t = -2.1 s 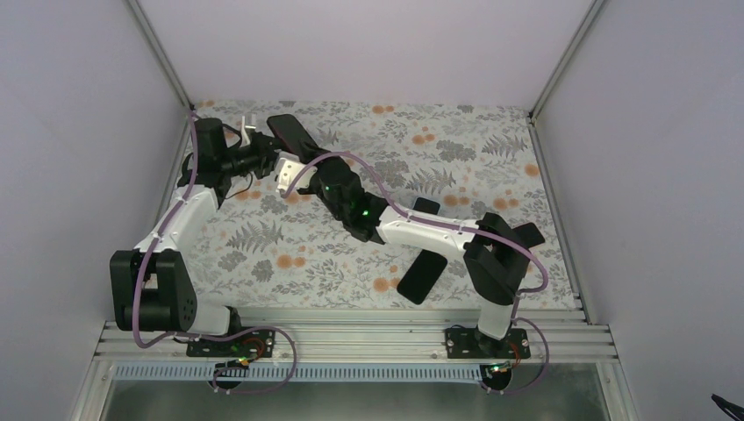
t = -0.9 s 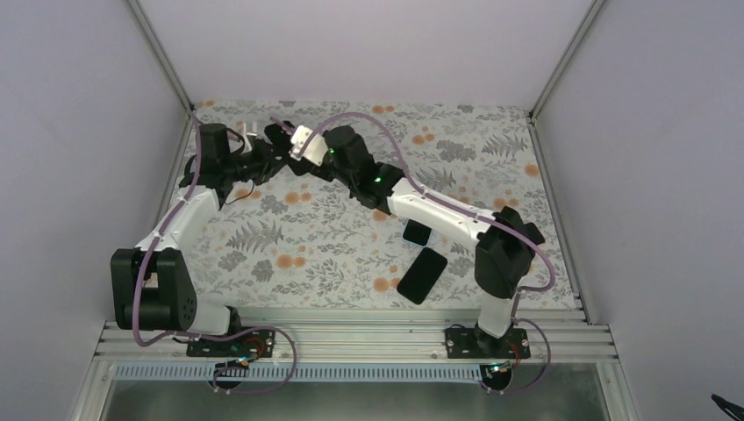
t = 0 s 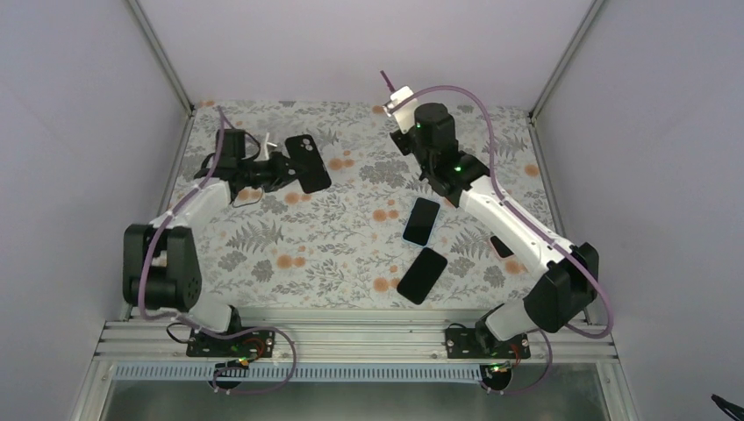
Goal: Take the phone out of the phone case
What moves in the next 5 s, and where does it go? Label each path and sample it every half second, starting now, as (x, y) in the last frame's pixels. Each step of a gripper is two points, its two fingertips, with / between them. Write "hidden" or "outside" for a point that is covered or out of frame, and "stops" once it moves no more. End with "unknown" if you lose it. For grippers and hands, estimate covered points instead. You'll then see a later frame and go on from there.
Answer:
black phone case: (308, 163) (336, 169) (336, 176) (338, 180) stops
dark phone with magenta edges: (393, 91) (402, 100) (398, 108) (395, 113) (393, 115) (396, 96) (396, 73) (383, 75) (370, 86) (356, 96) (343, 101)
robot's left gripper: (306, 170)/(307, 169) (332, 175)/(334, 174) (334, 182)/(335, 181) (336, 187)/(337, 186) (325, 181)/(341, 175) (309, 101)/(333, 100) (316, 60)/(336, 61) (331, 81)/(342, 74) (338, 87)/(345, 80) (342, 92)/(345, 87) (338, 95)/(339, 94)
robot's right gripper: (404, 110)/(406, 109) (414, 120)/(416, 119) (411, 126)/(413, 125) (408, 131)/(410, 130) (407, 133)/(408, 132) (409, 119)/(411, 118) (411, 82)/(412, 80) (386, 95)/(387, 94) (368, 110)/(369, 109) (359, 116)/(359, 115) (354, 130)/(366, 111)

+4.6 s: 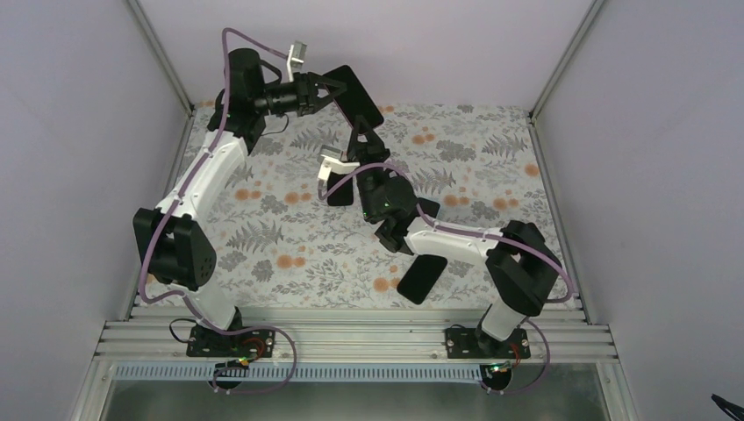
dark phone with magenta edges: (353, 98) (340, 102) (328, 104) (332, 139) (342, 158) (358, 160) (375, 161) (383, 173) (380, 176) (376, 178) (372, 180)
robot's left gripper: (343, 91)/(345, 88) (334, 94)/(335, 94) (319, 92)/(320, 92) (324, 128)/(325, 129) (338, 148)/(338, 149) (342, 146)/(343, 154) (319, 123)/(331, 139) (311, 123)/(325, 136) stops
robot's right gripper: (358, 119)/(358, 118) (353, 134)/(368, 110) (334, 176)/(352, 133) (358, 165)/(372, 137) (354, 170)/(357, 162) (354, 168)/(354, 167) (382, 165)/(382, 165) (387, 176)/(387, 177) (383, 179)/(384, 180) (373, 183)/(373, 184) (367, 178)/(373, 187)

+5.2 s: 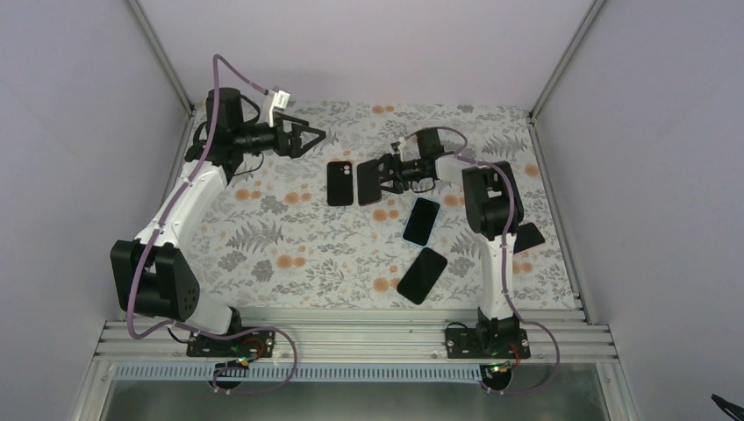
robot's left gripper: (308, 124)/(324, 134) (301, 124)/(320, 134) (293, 123)/(315, 133) (266, 117)/(296, 128) (226, 133)/(261, 138) (221, 153)/(255, 154) (229, 152)/(259, 150) (238, 142)/(266, 143) (241, 142)/(271, 146) (252, 144)/(282, 150) (252, 136)/(287, 148)
robot's right gripper: (365, 173)/(374, 185) (364, 172)/(376, 184) (367, 168)/(386, 177) (403, 161)/(429, 163) (431, 191)/(459, 201) (419, 208)/(446, 219) (406, 208)/(435, 213) (399, 215)/(429, 211) (402, 220)/(429, 209) (412, 219)/(431, 204) (415, 228)/(438, 210)

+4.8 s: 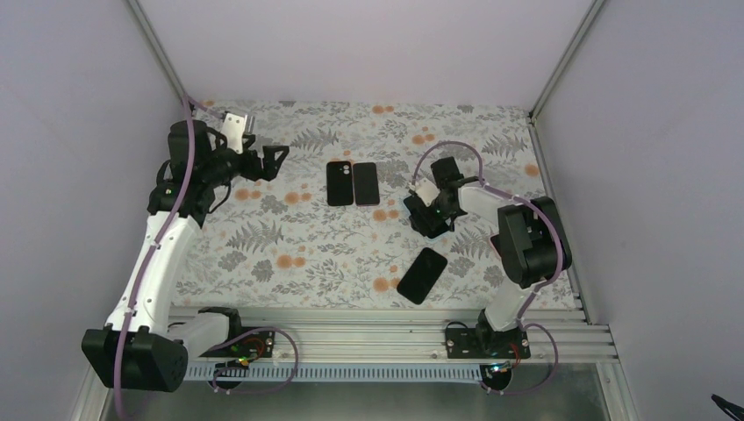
phone in light blue case: (425, 215) (425, 215) (424, 212) (405, 195) (366, 189) (344, 194) (340, 193) (341, 201) (342, 208) (345, 215) (349, 220)
robot's left gripper: (254, 137)/(288, 149) (249, 130)/(285, 142) (253, 131)/(288, 144) (288, 160)/(309, 169) (299, 167)/(311, 171) (306, 174)/(315, 177) (319, 183)/(322, 184) (319, 184)/(320, 185) (321, 189)/(322, 192) (329, 204)/(330, 207) (334, 206)/(334, 210)
robot's right gripper: (414, 227)/(437, 209) (417, 224)/(435, 210) (418, 221)/(435, 206) (396, 206)/(412, 187) (358, 203)/(371, 179) (343, 211)/(356, 185) (336, 207)/(349, 181) (337, 214)/(352, 178) (349, 220)/(360, 186) (349, 225)/(354, 206) (345, 226)/(348, 214)

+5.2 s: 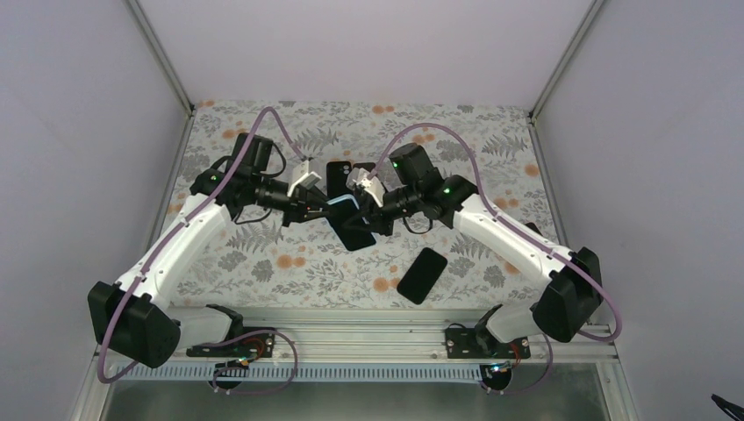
phone in light blue case: (351, 222) (355, 229) (358, 223) (357, 224) (357, 226) (357, 226) (360, 226) (362, 228) (364, 230) (365, 233) (369, 247)
robot's right gripper: (344, 224)/(345, 220) (351, 230)/(351, 227) (354, 224)/(355, 222) (354, 225)/(354, 223) (353, 226)/(353, 224) (353, 226)/(353, 224) (356, 228)/(357, 226) (358, 231)/(358, 228) (360, 233)/(360, 230) (362, 235)/(362, 232) (366, 254)/(365, 251)

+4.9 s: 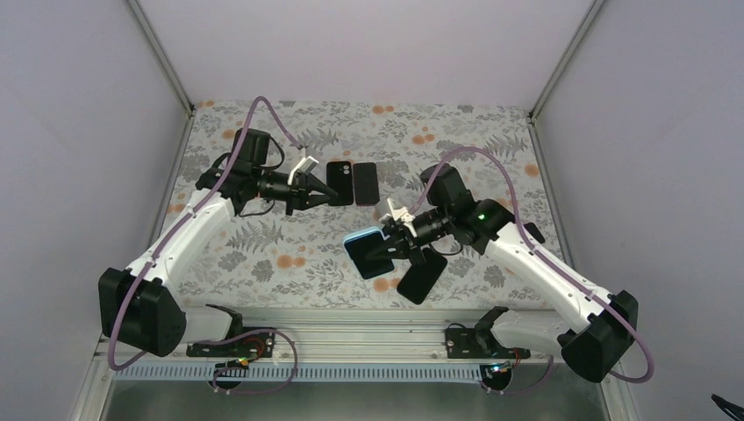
phone in light blue case: (369, 252) (371, 215) (372, 177) (372, 161) (372, 162) (374, 162) (376, 163) (376, 166) (374, 170) (370, 173) (366, 176)
robot's left gripper: (336, 195)/(336, 196) (331, 190)/(332, 205) (336, 194)/(336, 211) (349, 189)/(347, 204) (352, 191)/(349, 204) (352, 195)/(352, 198) (353, 198)/(353, 201) (354, 199)/(353, 202) (352, 197)/(352, 199) (349, 195)/(349, 196) (345, 195)/(345, 197)
robot's right gripper: (366, 255)/(365, 252) (368, 225)/(368, 222) (370, 162)/(369, 160) (370, 157)/(369, 156) (369, 158)/(369, 156) (370, 159)/(370, 158) (372, 162)/(371, 160) (372, 164)/(372, 162) (369, 172)/(368, 170) (363, 182)/(362, 179) (361, 180)/(360, 177)

